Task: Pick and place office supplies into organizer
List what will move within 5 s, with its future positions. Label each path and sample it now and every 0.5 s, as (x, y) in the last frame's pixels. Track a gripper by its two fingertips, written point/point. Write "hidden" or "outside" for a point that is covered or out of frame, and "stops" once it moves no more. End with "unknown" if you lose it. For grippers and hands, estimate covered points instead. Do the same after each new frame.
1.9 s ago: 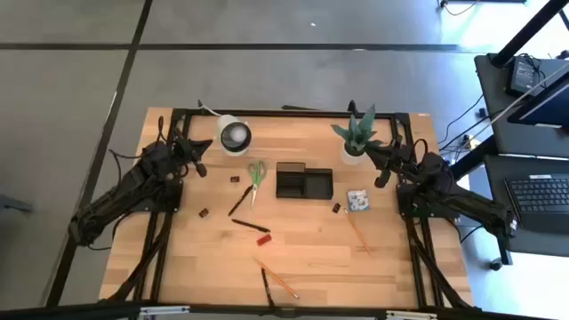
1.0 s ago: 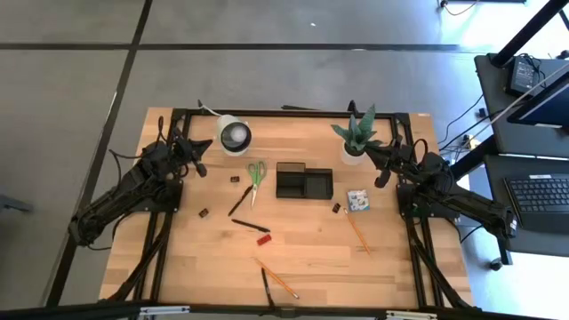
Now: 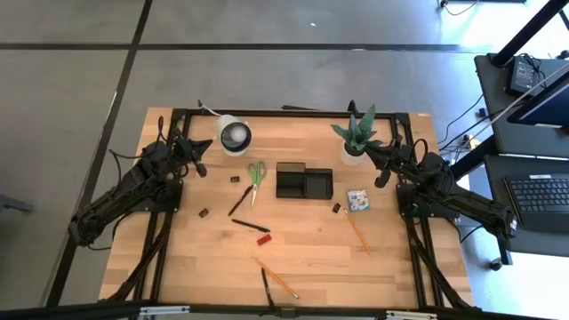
robot's left gripper: (213, 141)/(213, 142) (213, 141)/(213, 142) (213, 141)/(213, 142) (213, 141)/(213, 142) (213, 141)/(213, 142) (213, 141)/(213, 142) (210, 138)/(210, 138) (210, 138)/(210, 138) (212, 137)/(212, 138) (223, 150)/(224, 158) (238, 161)/(240, 170)
robot's right gripper: (365, 148)/(366, 146) (365, 148)/(366, 146) (365, 148)/(366, 146) (365, 148)/(366, 146) (365, 148)/(366, 146) (365, 148)/(366, 146) (365, 148)/(366, 146) (365, 148)/(366, 146) (364, 149)/(364, 147) (364, 149)/(364, 147) (358, 160)/(359, 158)

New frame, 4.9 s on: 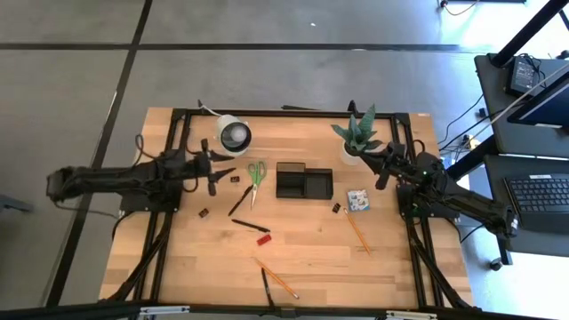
robot's left gripper: (236, 159)/(237, 169) (249, 162)/(251, 171) (248, 163)/(250, 172) (240, 173)/(241, 181) (236, 177)/(237, 185) (236, 178)/(236, 182) (236, 179)/(236, 181) (242, 178)/(242, 178) (271, 190)/(271, 190) (282, 193)/(282, 193) (281, 188)/(281, 188)
robot's right gripper: (359, 157)/(360, 155) (354, 169)/(354, 167) (349, 178)/(349, 176) stops

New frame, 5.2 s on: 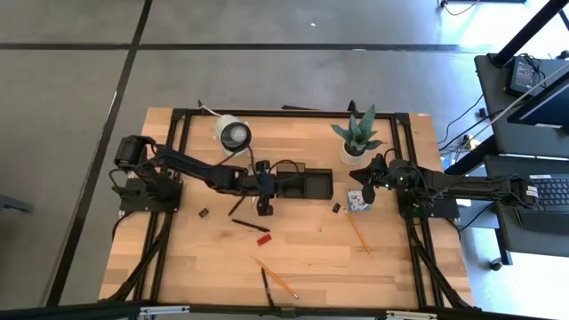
robot's left gripper: (281, 188)/(281, 189) (280, 187)/(280, 187) (276, 184)/(276, 187) (249, 198)/(250, 202) (213, 208)/(216, 211) (204, 212)/(206, 215) (204, 213)/(206, 215) (204, 215)/(205, 215) (232, 205)/(232, 205) (277, 194)/(277, 194) (280, 186)/(280, 186)

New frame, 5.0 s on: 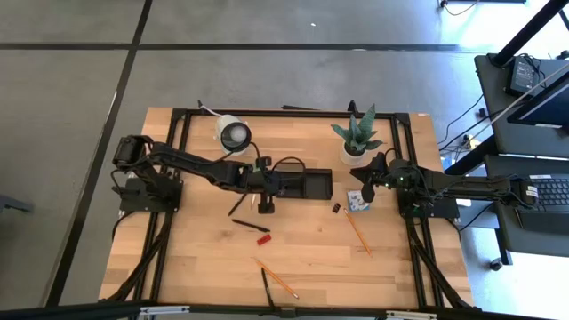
black pen: (240, 201) (240, 201) (240, 201) (240, 201) (240, 201) (240, 201) (240, 201) (240, 201) (239, 199) (234, 195) (232, 192)
robot's left gripper: (280, 186)/(280, 186) (280, 188)/(280, 188) (280, 187)/(280, 187) (279, 184)/(280, 188) (261, 181)/(262, 185) (250, 182)/(252, 185) stops

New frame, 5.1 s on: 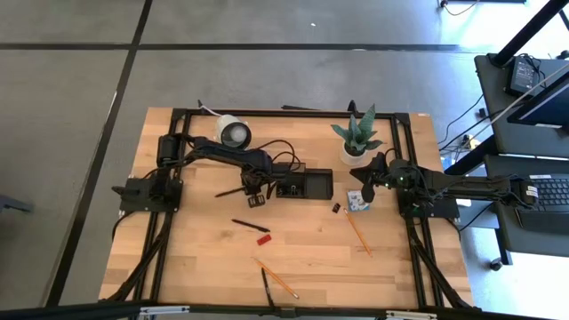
black pen: (232, 191) (232, 191) (232, 191) (232, 190) (232, 190) (232, 190) (234, 191) (237, 189) hidden (293, 165) (294, 167)
robot's left gripper: (249, 185)/(250, 189) (248, 185)/(250, 191) (249, 186)/(250, 191) (249, 188)/(249, 189) (250, 186)/(251, 192) (247, 190)/(247, 192) (251, 187)/(251, 188) (261, 181)/(261, 182) (298, 159)/(298, 160) (304, 157)/(304, 158) (302, 160)/(302, 161)

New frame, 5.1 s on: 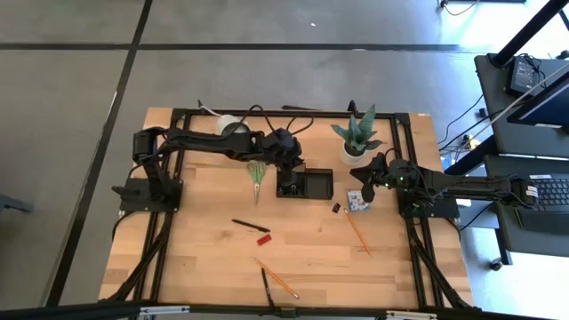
robot's left gripper: (301, 161)/(301, 162) (298, 162)/(299, 165) (298, 159)/(299, 164) (281, 153)/(281, 157) (277, 153)/(278, 157) (270, 151)/(273, 160) (260, 147)/(266, 155) (258, 150)/(265, 157) (258, 151)/(266, 157) (261, 146)/(269, 152) (252, 151)/(262, 153)

